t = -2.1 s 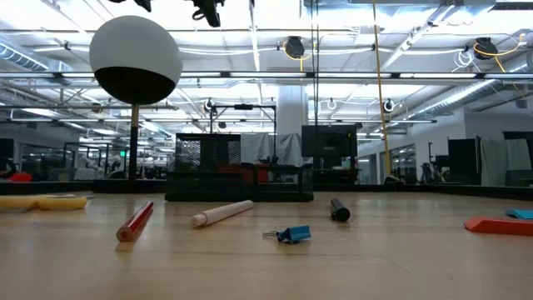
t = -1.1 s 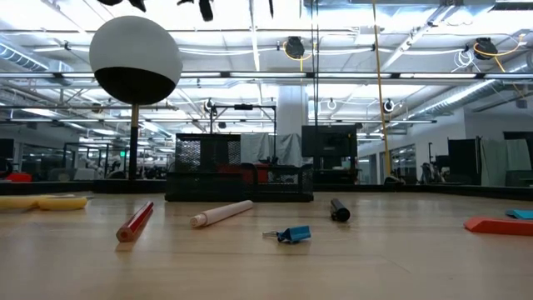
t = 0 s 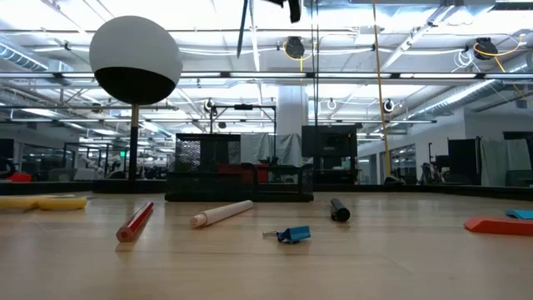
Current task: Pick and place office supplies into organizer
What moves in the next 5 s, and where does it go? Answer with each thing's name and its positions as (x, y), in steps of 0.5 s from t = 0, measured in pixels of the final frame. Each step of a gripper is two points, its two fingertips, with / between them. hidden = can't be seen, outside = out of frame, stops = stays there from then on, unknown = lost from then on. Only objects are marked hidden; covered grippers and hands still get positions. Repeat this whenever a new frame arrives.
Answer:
blue pen: (245, 15) (246, 52) (243, 74) (237, 96) (232, 122) (234, 130) (234, 132) (229, 138) (211, 148) (197, 152) (197, 152)
robot's right gripper: outside (247, 29)/(248, 30) (244, 49)/(244, 50) (237, 68)/(238, 68) (234, 94)/(234, 95) (234, 102)/(235, 104) (234, 102)/(235, 104) (233, 102)/(236, 105) (230, 91)/(237, 100) (240, 54)/(245, 64) (268, 29)/(270, 41)

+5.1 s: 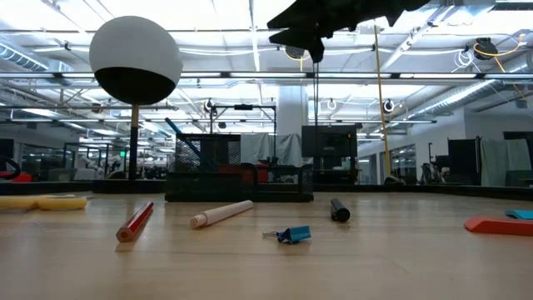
red pencil: (136, 222) (136, 222) (136, 222) (136, 222) (136, 222) (136, 222) (136, 222) (136, 222) (152, 221) (179, 219) (179, 219)
robot's left gripper: outside outside outside (179, 3)/outside (173, 61)/(129, 50) (187, 96)/(143, 90) (182, 142)/(133, 139) (176, 170)/(120, 169) (164, 205)/(105, 210) (188, 198)/(134, 205) (199, 196)/(152, 198)
robot's right gripper: (270, 26)/(271, 38) (271, 23)/(272, 35) (273, 21)/(275, 33) (275, 19)/(277, 32) (286, 10)/(287, 23) stops

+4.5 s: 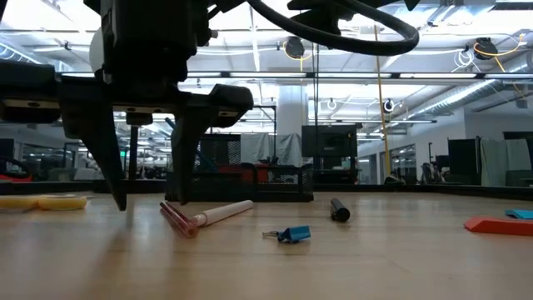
red pencil: (179, 219) (179, 219) (179, 219) (179, 219) (181, 219) (190, 219) (180, 215) (152, 196) (170, 138) (198, 71) (206, 35)
pale pink pen: (222, 213) (222, 213) (222, 213) (222, 213) (223, 213) (231, 214) (241, 214) stops
robot's left gripper: (188, 198)/(134, 205) (199, 196)/(152, 198) (185, 218)/(139, 221) (183, 231)/(136, 235) (177, 231)/(159, 233) (170, 229)/(169, 229) (165, 205)/(164, 205) (135, 193)/(135, 193) (156, 132)/(156, 132) (183, 80)/(183, 80) (197, 42)/(197, 42)
robot's right gripper: (288, 9)/(288, 22) (288, 9)/(288, 22) (288, 9)/(288, 22) (289, 10)/(288, 23) (289, 10)/(289, 23) (289, 10)/(289, 23) (289, 10)/(288, 23) (289, 10)/(288, 23) (287, 9)/(287, 22) outside/(284, 13) outside

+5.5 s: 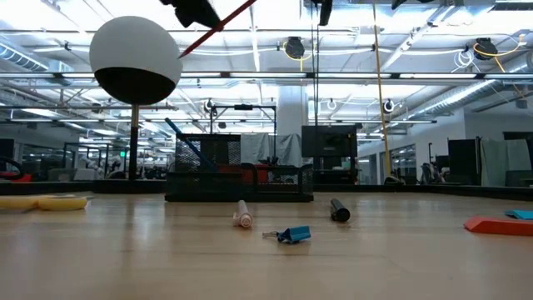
red pencil: (222, 24) (236, 13) (244, 6) (244, 5) (244, 5) (256, 4) (265, 4) stops
robot's left gripper: (223, 26)/(223, 26) (235, 18)/(235, 18) (244, 7)/(244, 7) outside outside outside outside outside outside outside outside

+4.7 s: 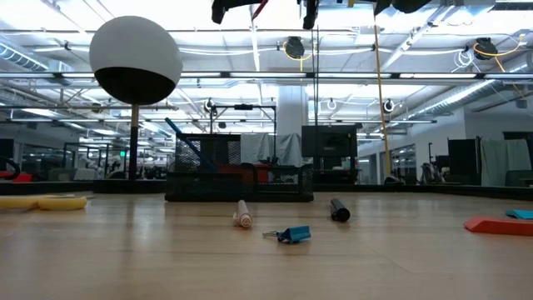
red pencil: (264, 3) (269, 3) (264, 23) (259, 43) (253, 64) (242, 90) (232, 116) (222, 129) (212, 143) (202, 157) (202, 157)
robot's right gripper: outside outside (266, 3)/(266, 3) (253, 20)/(253, 21) (239, 43)/(239, 43) (222, 63)/(223, 64) (218, 90)/(218, 90) (217, 101)/(217, 102) (217, 103)/(218, 105) (218, 101)/(219, 108) (221, 73)/(223, 84)

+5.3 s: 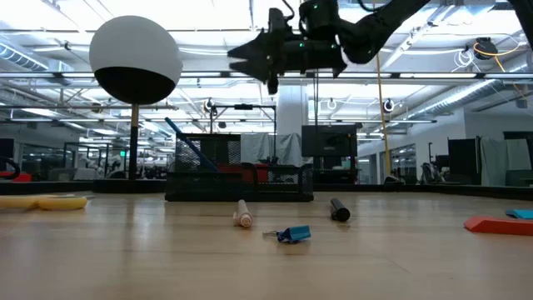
robot's left gripper: outside outside outside outside (108, 14)/outside (78, 60)/(47, 43) (21, 128)/outside (23, 168)/outside (24, 164)/outside (5, 203)/outside (13, 225)/outside
robot's right gripper: (232, 54)/(233, 65) (251, 33)/(253, 43) (269, 2)/(270, 15) outside/(275, 8) stops

